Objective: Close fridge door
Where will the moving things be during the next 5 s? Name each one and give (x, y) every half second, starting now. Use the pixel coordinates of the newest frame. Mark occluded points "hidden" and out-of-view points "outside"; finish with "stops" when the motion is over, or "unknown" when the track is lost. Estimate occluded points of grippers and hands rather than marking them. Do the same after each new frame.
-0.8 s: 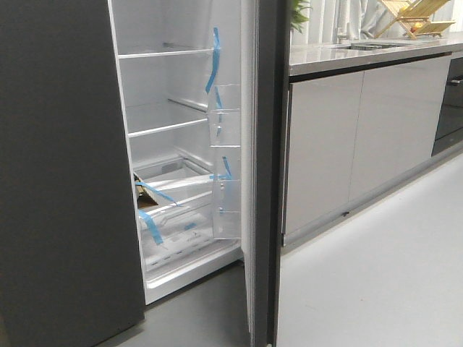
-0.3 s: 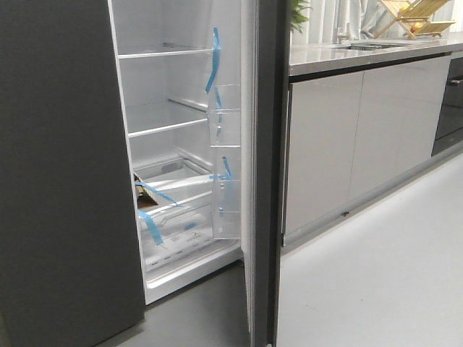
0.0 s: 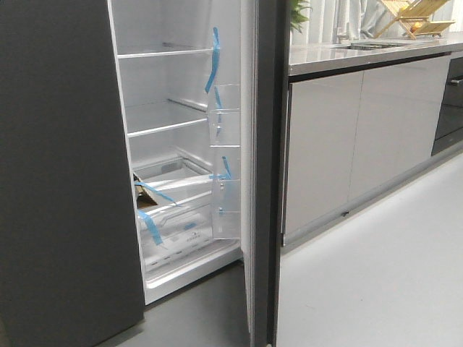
dark gray fridge door: (260, 166) (260, 166) (259, 168) (284, 171) (309, 174) (336, 179) (349, 183) stops

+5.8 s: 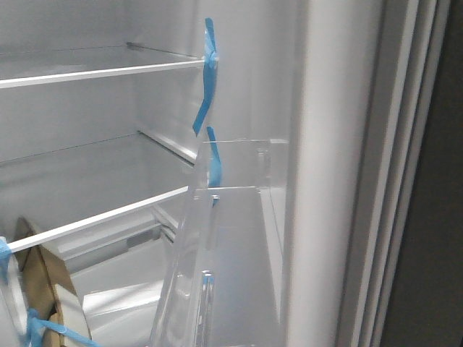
dark gray fridge door: (352, 184) (327, 178) (200, 171) (164, 170) (156, 171) stops

